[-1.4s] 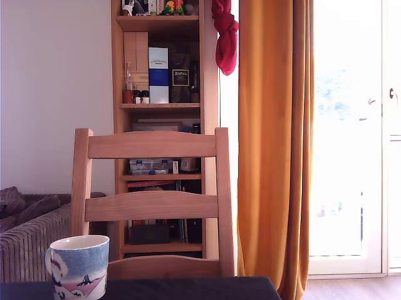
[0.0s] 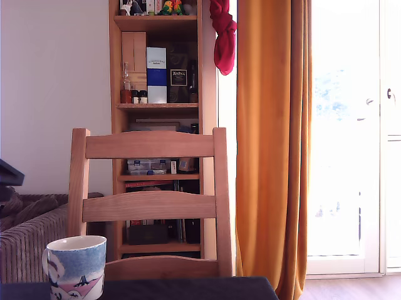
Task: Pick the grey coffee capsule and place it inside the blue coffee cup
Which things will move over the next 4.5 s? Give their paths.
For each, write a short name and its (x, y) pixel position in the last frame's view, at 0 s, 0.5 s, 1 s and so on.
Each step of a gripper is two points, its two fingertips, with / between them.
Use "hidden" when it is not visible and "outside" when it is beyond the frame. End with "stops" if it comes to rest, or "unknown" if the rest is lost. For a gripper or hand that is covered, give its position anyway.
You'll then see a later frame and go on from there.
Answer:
grey coffee capsule: hidden hidden hidden hidden hidden hidden (149, 233) (95, 224) hidden hidden
gripper: (7, 191)/(16, 178) (45, 210)/(79, 188) (62, 275)/(111, 261) outside outside outside (147, 239)/(166, 234) (96, 229)/(114, 224) (70, 233)/(89, 230) (50, 240)/(83, 235)

